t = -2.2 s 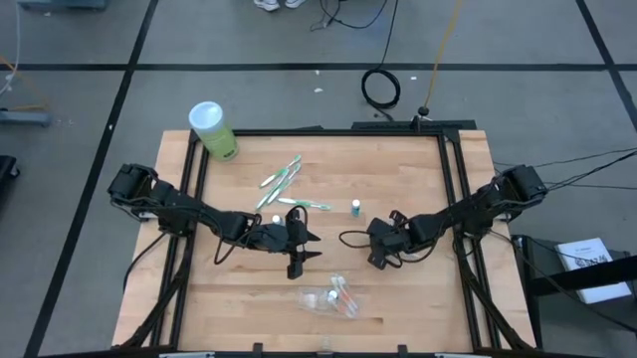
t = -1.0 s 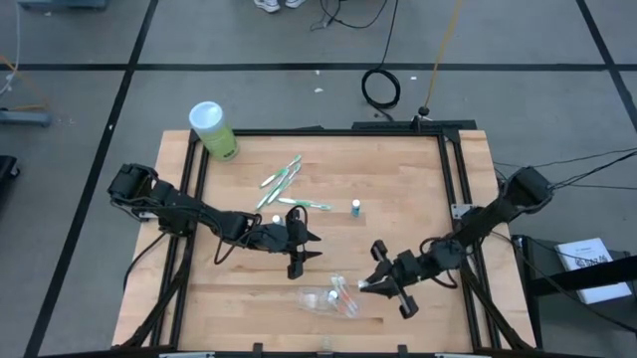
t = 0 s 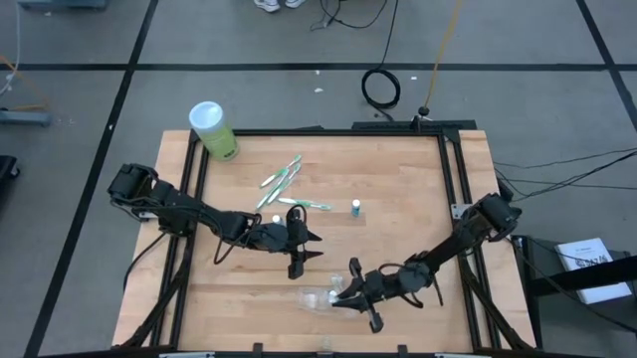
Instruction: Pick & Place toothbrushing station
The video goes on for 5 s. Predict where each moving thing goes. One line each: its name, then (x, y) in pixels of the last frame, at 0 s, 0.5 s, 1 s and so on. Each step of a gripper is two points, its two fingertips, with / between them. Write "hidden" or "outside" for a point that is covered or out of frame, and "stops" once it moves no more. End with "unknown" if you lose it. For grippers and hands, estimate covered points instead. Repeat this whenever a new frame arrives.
robot's left gripper: (322, 238)/(323, 252) (322, 238)/(323, 252) (322, 238)/(323, 252) (322, 238)/(323, 252) (322, 238)/(323, 252) (322, 238)/(323, 252) (322, 238)/(323, 251) (322, 238)/(323, 251) (317, 231)/(320, 244) (318, 217)/(321, 230) (318, 201)/(321, 213)
robot's right gripper: (333, 303)/(332, 302) (331, 305)/(331, 304) (332, 307)/(331, 303) (339, 320)/(335, 310) (343, 318)/(339, 308) (335, 330)/(333, 326) (325, 323)/(325, 323) (338, 308)/(338, 308) (376, 252)/(376, 252) (368, 227)/(374, 217) (356, 219)/(363, 209)

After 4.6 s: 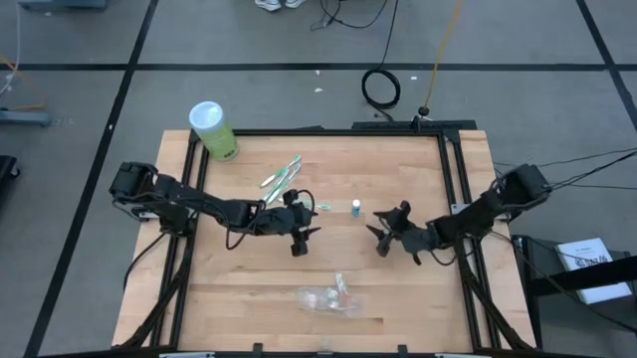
small blue bottle with white cap: (355, 208) (355, 208) (355, 208) (354, 209) (347, 217) (344, 220) (343, 222) (341, 224) (341, 224) (340, 225) (337, 232)
robot's left gripper: (318, 213)/(321, 226) (319, 202)/(322, 214) (320, 202)/(323, 214) (321, 203)/(325, 215) (323, 205)/(324, 218) (337, 207)/(336, 221) (342, 213)/(341, 225) stops
robot's right gripper: (366, 225)/(373, 214) (355, 218)/(362, 207) (353, 211)/(359, 203) (353, 207)/(356, 203) (342, 219)/(344, 215) (336, 226)/(337, 221) stops

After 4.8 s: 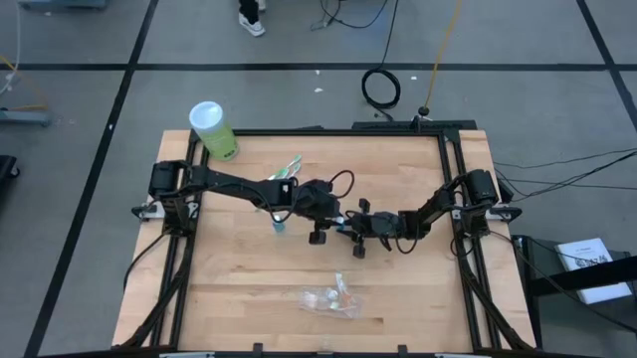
small blue bottle with white cap: (340, 225) (331, 248) (321, 270) (317, 286) (319, 293) (322, 297) stops
robot's left gripper: (342, 217)/(341, 223) (335, 206)/(335, 213) (316, 252)/(315, 259) (320, 280)/(318, 288) (323, 294)/(321, 301) (326, 293)/(324, 300) (329, 290)/(326, 299) (330, 287)/(326, 302) (321, 274)/(318, 290) (296, 230)/(298, 245) (279, 206)/(287, 216)
robot's right gripper: (336, 228)/(337, 223) (339, 229)/(340, 221) (355, 219)/(357, 211) (361, 214)/(363, 207) stops

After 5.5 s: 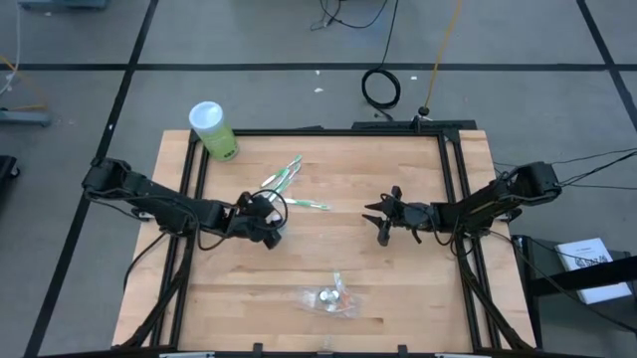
small blue bottle with white cap: (278, 224) (278, 224) (278, 224) (281, 227) (295, 247) (305, 267) (314, 286) (322, 306) (323, 309) hidden hidden
robot's left gripper: (275, 209)/(282, 219) (275, 213)/(282, 223) (275, 213)/(282, 222) (279, 216)/(282, 220) (296, 232)/(298, 239) (312, 270)/(311, 279) (324, 299)/(322, 308) (330, 305)/(328, 314) (329, 301)/(327, 309) stops

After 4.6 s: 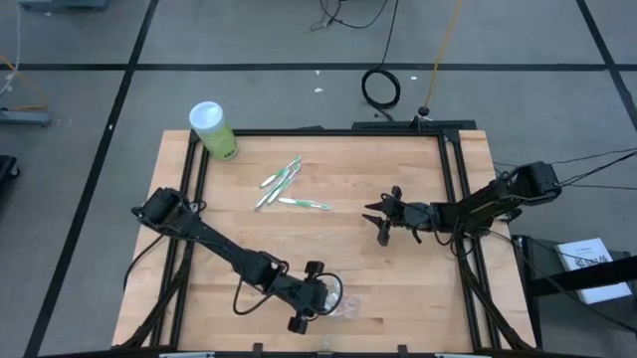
white and green toothbrush: (305, 204) (305, 204) (305, 204) (305, 204) (305, 204) (304, 206) (301, 211) (299, 216) stops
robot's left gripper: (330, 300)/(328, 309) (330, 298)/(327, 311) (330, 293)/(326, 307) (305, 235)/(306, 249) (304, 202)/(305, 214) (300, 193)/(301, 203) (293, 207)/(296, 215) (280, 226)/(285, 233) (307, 198)/(312, 207) (305, 201)/(311, 209) (302, 207)/(303, 208)

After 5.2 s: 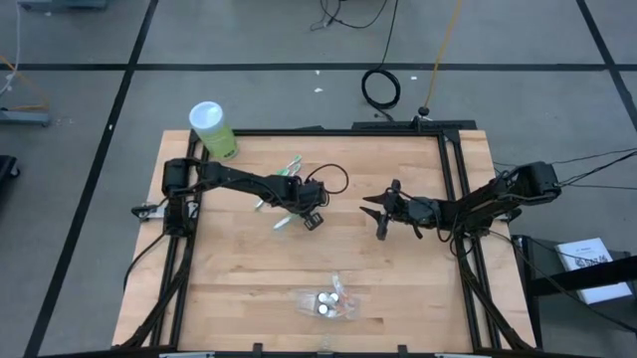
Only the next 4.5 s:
white and green toothbrush: (296, 214) (287, 206) (285, 244) (287, 273) (295, 279) (303, 286) (308, 289) (312, 289) stops
robot's left gripper: (303, 206)/(303, 207) (302, 193)/(302, 193) (302, 235)/(302, 236) (300, 277)/(300, 278) (306, 288)/(306, 289) (313, 289)/(313, 290) (315, 285)/(313, 291) (318, 276)/(317, 282) (319, 272)/(315, 289) (314, 258)/(310, 281)

